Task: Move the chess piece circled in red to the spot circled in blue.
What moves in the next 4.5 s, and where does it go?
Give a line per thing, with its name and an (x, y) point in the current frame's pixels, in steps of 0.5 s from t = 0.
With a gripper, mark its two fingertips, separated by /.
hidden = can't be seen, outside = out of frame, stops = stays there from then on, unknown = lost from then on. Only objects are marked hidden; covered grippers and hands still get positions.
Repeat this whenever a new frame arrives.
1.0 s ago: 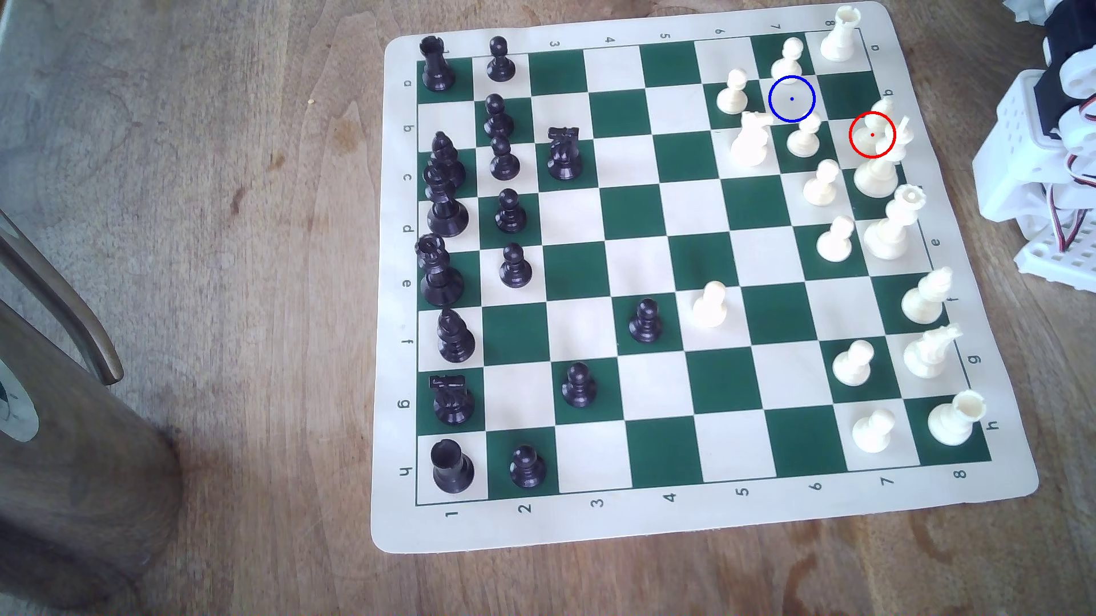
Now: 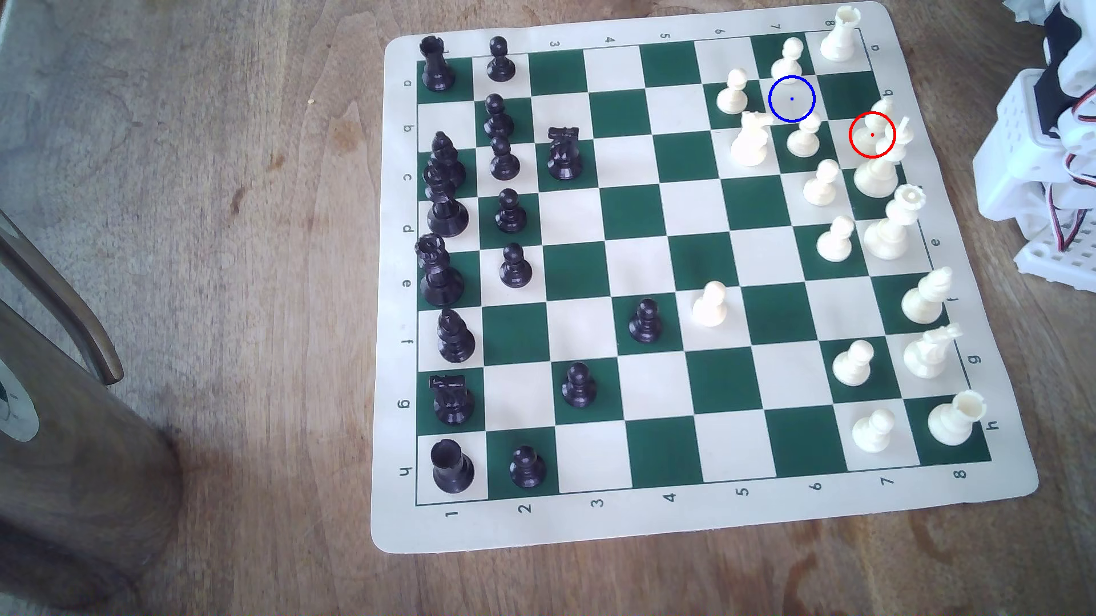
white chess bishop: (872, 128) (872, 128) (872, 128) (872, 128) (872, 128) (872, 128) (872, 128) (849, 86) (821, 70) (801, 89)
gripper: outside outside (864, 60)/(875, 43) (858, 94)/(869, 77) (880, 110)/(892, 92) (875, 133)/(887, 116) (876, 132)/(884, 122) (862, 82)/(868, 74) (797, 70)/(803, 62) (792, 93)/(798, 85)

